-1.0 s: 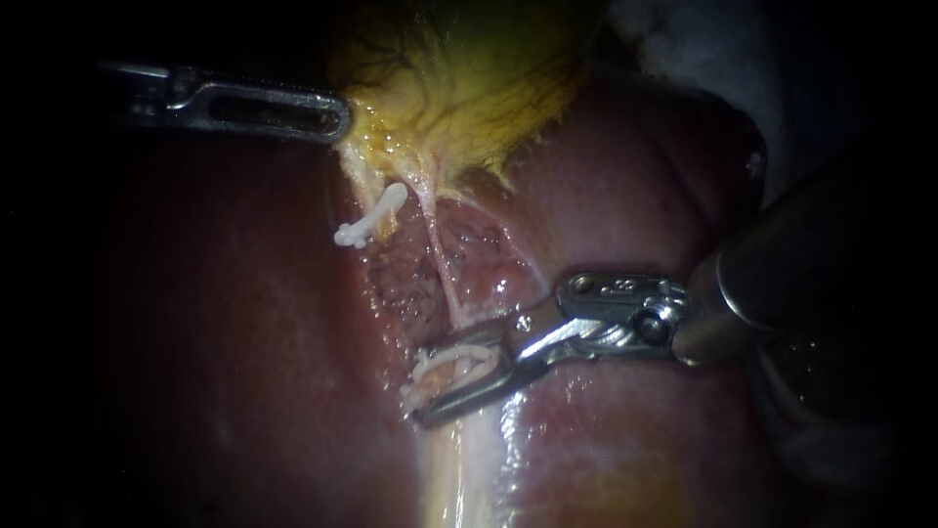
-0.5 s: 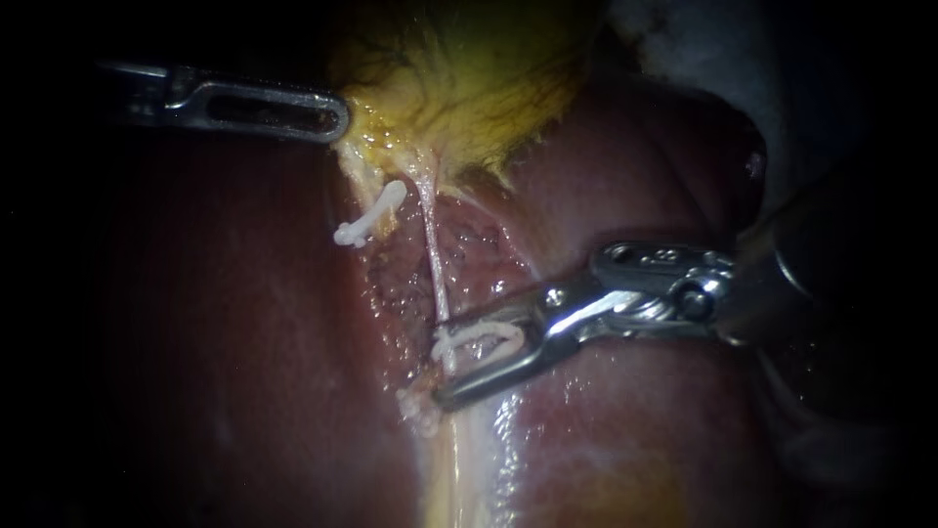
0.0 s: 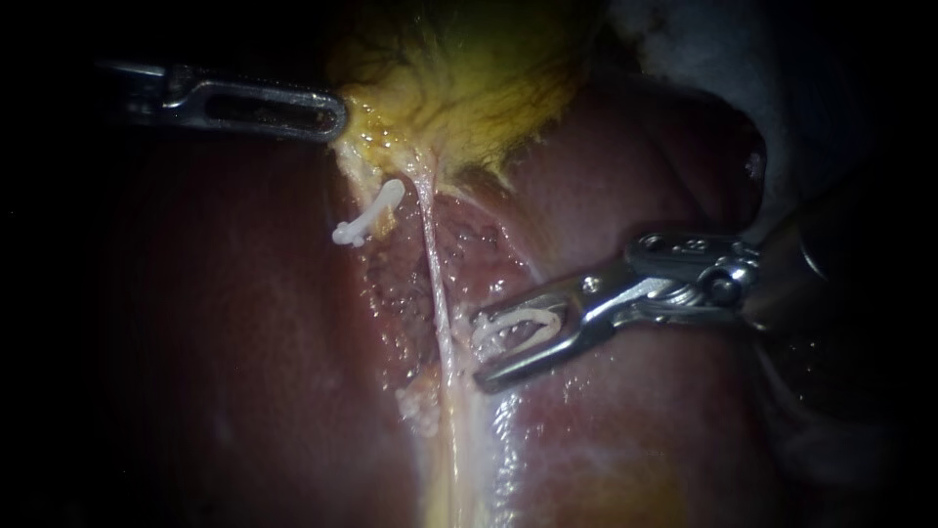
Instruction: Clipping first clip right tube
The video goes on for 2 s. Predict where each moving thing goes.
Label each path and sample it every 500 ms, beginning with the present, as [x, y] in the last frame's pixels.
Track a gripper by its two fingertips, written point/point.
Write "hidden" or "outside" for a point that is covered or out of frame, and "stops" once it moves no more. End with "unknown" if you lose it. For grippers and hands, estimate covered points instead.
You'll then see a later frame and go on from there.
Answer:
white surgical clip: [514, 336] [467, 331] [443, 367] [437, 373] [432, 379]
right gripper: [479, 317]/[479, 383] [429, 321]/[441, 377] [396, 353]/[416, 418] [391, 369]/[408, 418] [386, 384]/[399, 418]

